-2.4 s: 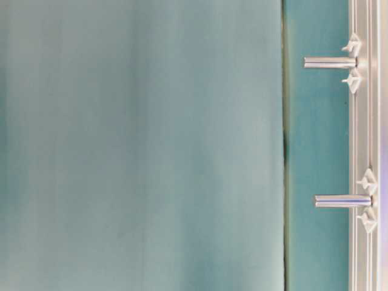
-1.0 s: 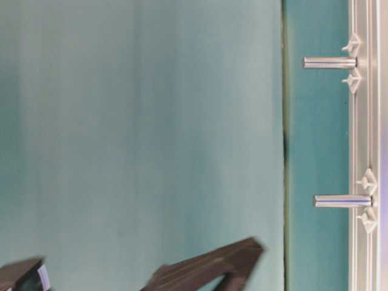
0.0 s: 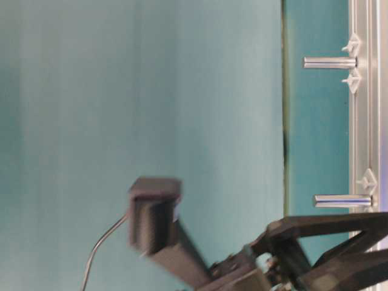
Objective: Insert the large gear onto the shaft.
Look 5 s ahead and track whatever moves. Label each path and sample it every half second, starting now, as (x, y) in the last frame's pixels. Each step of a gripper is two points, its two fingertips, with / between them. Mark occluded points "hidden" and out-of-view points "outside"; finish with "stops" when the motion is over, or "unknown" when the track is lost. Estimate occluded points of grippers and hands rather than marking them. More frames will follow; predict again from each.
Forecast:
large blue gear: hidden hidden hidden hidden hidden hidden hidden (387, 203) (362, 157) (313, 107) (297, 82)
robot's left gripper: (378, 206)/outside outside outside outside outside outside outside outside (323, 130)/(372, 159) (235, 86)/(262, 95) (237, 54)/(266, 57)

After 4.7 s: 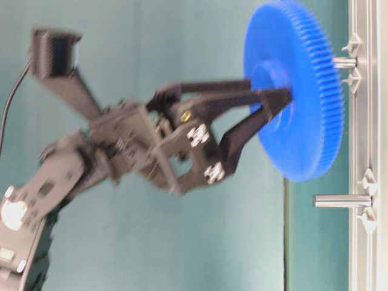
large blue gear: (294, 91) (299, 77) (303, 63) (305, 57) (304, 52) (304, 52) (307, 53) (313, 55) (310, 59) (306, 64) (305, 69)
robot's left gripper: (240, 69)/(271, 80) (242, 40)/(272, 44) (255, 31)/(288, 34) (255, 43)/(285, 47) (258, 41)/(286, 40) (258, 39)/(287, 39) (262, 41)/(293, 36) (275, 49)/(308, 43) (269, 72)/(300, 67) (271, 74)/(302, 69) (260, 72)/(290, 66)

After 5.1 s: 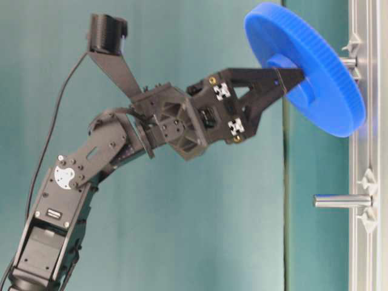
large blue gear: (305, 70) (305, 62) (305, 62) (306, 62) (306, 62) (318, 62) (347, 62) stops
robot's left gripper: (257, 69)/(287, 62) (257, 50)/(286, 40) (260, 52)/(290, 44) (261, 40)/(292, 30) (268, 53)/(300, 47) (256, 56)/(286, 51) (255, 57)/(285, 52) (235, 75)/(261, 74) (202, 85)/(223, 81) (222, 47)/(243, 28) (210, 65)/(216, 36)

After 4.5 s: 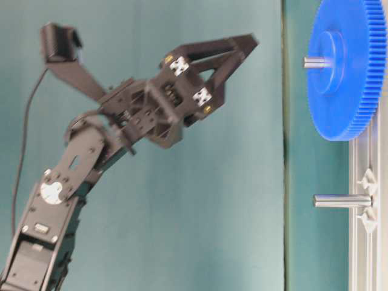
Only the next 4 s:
robot's left gripper: (222, 48)/(243, 28) (210, 65)/(216, 36) (188, 122)/(187, 103) (182, 180)/(180, 174) (172, 226)/(168, 232) (166, 266)/(161, 281) outside outside outside

